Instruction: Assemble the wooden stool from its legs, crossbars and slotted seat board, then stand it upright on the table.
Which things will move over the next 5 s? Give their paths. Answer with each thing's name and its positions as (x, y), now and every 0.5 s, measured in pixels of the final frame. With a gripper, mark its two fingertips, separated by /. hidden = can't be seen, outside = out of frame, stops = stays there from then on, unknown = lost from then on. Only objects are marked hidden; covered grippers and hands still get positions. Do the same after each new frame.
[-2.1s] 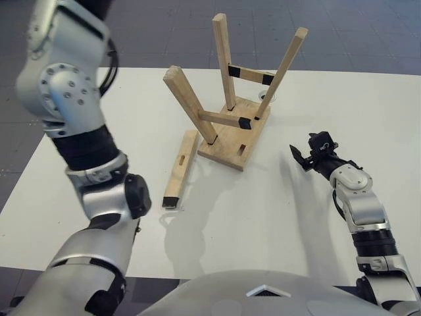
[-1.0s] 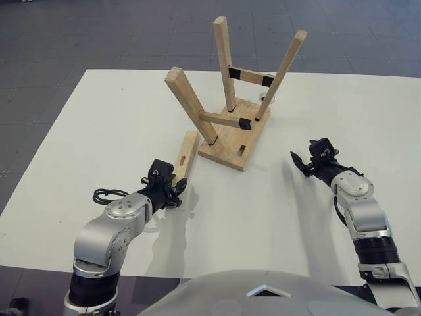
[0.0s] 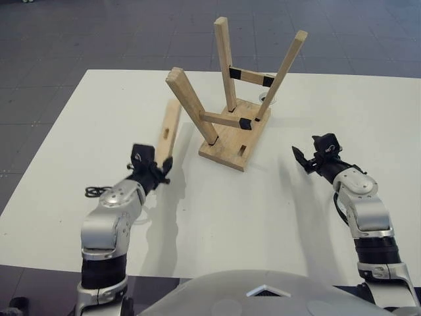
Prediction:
wooden stool leg: (165, 139) (182, 27) (258, 27) (291, 45) (298, 54) (304, 68) (299, 105) (284, 109) (276, 109) (270, 109) (265, 110)
left gripper: (153, 157)/(171, 157) (180, 34)/(203, 37) (231, 41)/(253, 59) (245, 74)/(261, 101) (250, 82)/(261, 113) (248, 93)/(256, 125) (219, 114)/(227, 136) (217, 141)/(226, 157) (219, 149)/(229, 165) (222, 152)/(231, 168) (227, 135)/(238, 152)
right gripper: (292, 146)/(312, 136) (289, 65)/(301, 73) (285, 46)/(284, 61) (279, 66)/(273, 73) (269, 79)/(262, 76) (262, 97)/(256, 86) (266, 129)/(269, 119) (258, 129)/(264, 119) (252, 128)/(259, 117) (248, 130)/(254, 116) (244, 130)/(252, 116)

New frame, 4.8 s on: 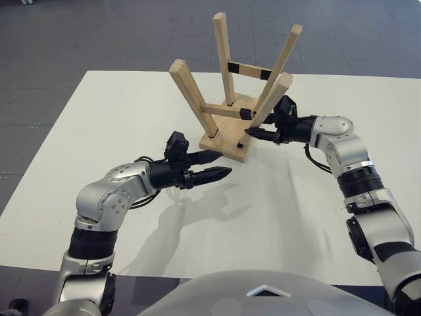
wooden stool leg: (266, 110) (263, 110) (262, 109) (258, 111) (256, 112) (259, 110) (263, 109) (274, 107) (289, 103) (291, 103) (232, 137)
wooden stool frame with slotted seat: (235, 99) (235, 98) (235, 97) (235, 97) (236, 97) (241, 96) (245, 94) (244, 98) (242, 102) (242, 103) (207, 114)
left gripper: (223, 154)/(232, 170) (234, 108)/(247, 125) (237, 71)/(250, 86) (241, 85)/(249, 102) (219, 80)/(227, 97) (158, 46)/(174, 59) (96, 11)/(120, 21) (138, 63)/(158, 75) (206, 136)/(219, 152) (175, 121)/(193, 132) (122, 91)/(142, 101)
right gripper: (245, 130)/(252, 116) (243, 130)/(251, 115) (242, 130)/(251, 115) (241, 132)/(249, 116) (244, 135)/(252, 119) (253, 141)/(264, 123) (263, 147)/(275, 127) (268, 143)/(281, 124) (272, 137)/(285, 119) (280, 129)/(298, 112) (252, 141)/(267, 119)

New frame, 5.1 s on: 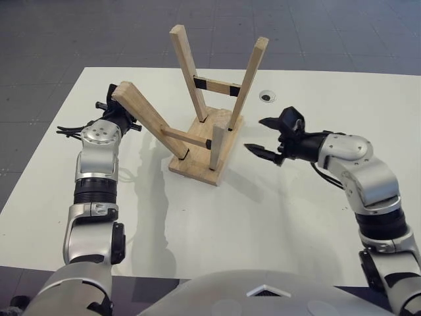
wooden stool leg: (217, 146) (219, 137) (214, 128) (198, 116) (174, 111) (178, 110) (178, 110) (183, 114) (184, 128) (198, 124) (192, 103)
wooden stool frame with slotted seat: (199, 117) (201, 116) (204, 107) (208, 95) (216, 99) (225, 107) (225, 107) (228, 107) (230, 114) (246, 131) (236, 120)
left gripper: (112, 86)/(132, 96) (139, 156)/(156, 168) (168, 133)/(182, 146) (167, 115)/(181, 128) (175, 117)/(185, 134) (181, 111)/(188, 124) (156, 88)/(164, 103) (179, 93)/(185, 113) (180, 107)/(186, 125) (185, 86)/(191, 95) (182, 53)/(186, 41)
right gripper: (244, 145)/(259, 121) (266, 108)/(285, 95) (251, 95)/(269, 82) (239, 115)/(255, 99) (238, 129)/(254, 110) (251, 140)/(262, 115) (257, 129)/(264, 115) (268, 127)/(275, 114) (275, 132)/(283, 116) (298, 90)/(305, 84) (306, 63)/(309, 74)

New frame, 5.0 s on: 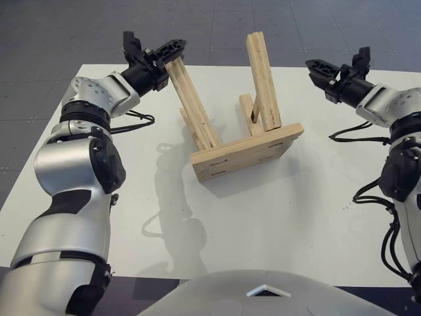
wooden stool leg: (192, 103) (168, 98) (168, 98) (184, 96) (201, 95) (211, 94) (212, 94) (212, 90) (211, 71) (211, 51) (203, 50)
wooden stool frame with slotted seat: (236, 120) (211, 113) (211, 113) (225, 117) (240, 120) (248, 123) (247, 124) (247, 118) (251, 85) (254, 53) (248, 50)
left gripper: (182, 53)/(186, 41) (112, 41)/(112, 25) (144, 117)/(152, 126) (161, 125)/(167, 137) (177, 133)/(181, 147) (187, 140)/(191, 156) (190, 143)/(195, 164) (199, 134)/(203, 149) (202, 78)/(204, 79) (205, 22)/(205, 9) (197, 14)/(195, 2)
right gripper: (306, 63)/(309, 74) (301, 91)/(306, 98) (285, 113)/(297, 105) (295, 129)/(305, 118) (304, 144)/(313, 131) (306, 158)/(313, 141) (297, 167)/(303, 147) (292, 154)/(296, 139) (306, 82)/(308, 81) (321, 11)/(320, 24) (313, 3)/(313, 15)

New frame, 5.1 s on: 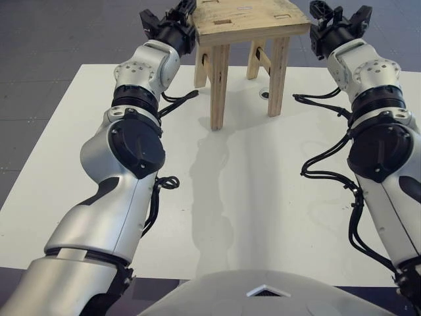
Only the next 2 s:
wooden stool leg: (202, 49) (204, 52) (199, 58) (198, 61) (199, 62)
wooden stool frame with slotted seat: (247, 49) (246, 52) (241, 54) (240, 56) (241, 59)
left gripper: (195, 13)/(193, 0) outside (201, 2)/(226, 2) outside (176, 100)/(198, 106)
right gripper: (312, 2)/(311, 13) (332, 5)/(330, 16) (320, 42)/(318, 51) (318, 55)/(316, 64) (301, 90)/(312, 93)

